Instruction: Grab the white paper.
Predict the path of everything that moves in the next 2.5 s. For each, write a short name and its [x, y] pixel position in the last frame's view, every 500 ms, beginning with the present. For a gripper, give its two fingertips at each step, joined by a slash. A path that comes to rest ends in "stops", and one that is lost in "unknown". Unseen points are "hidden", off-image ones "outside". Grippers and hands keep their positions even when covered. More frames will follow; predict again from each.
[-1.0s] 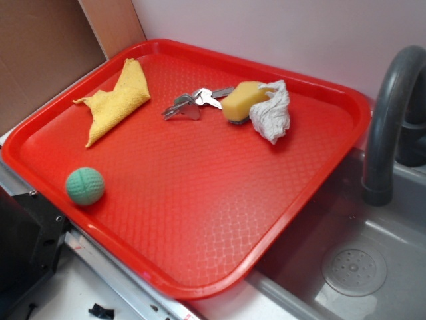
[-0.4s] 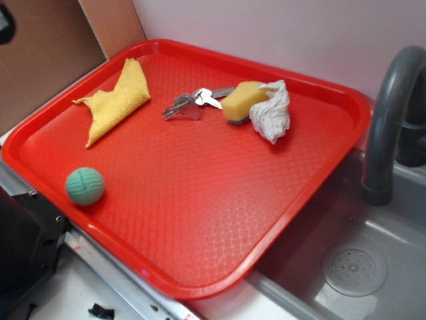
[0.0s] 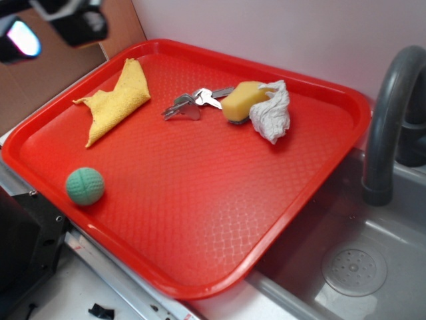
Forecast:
robot's right gripper: [46, 57]/[99, 43] [167, 102]/[225, 73] [254, 116]/[309, 94] [269, 128]/[322, 111] [273, 130]/[309, 119] [270, 127]/[289, 125]

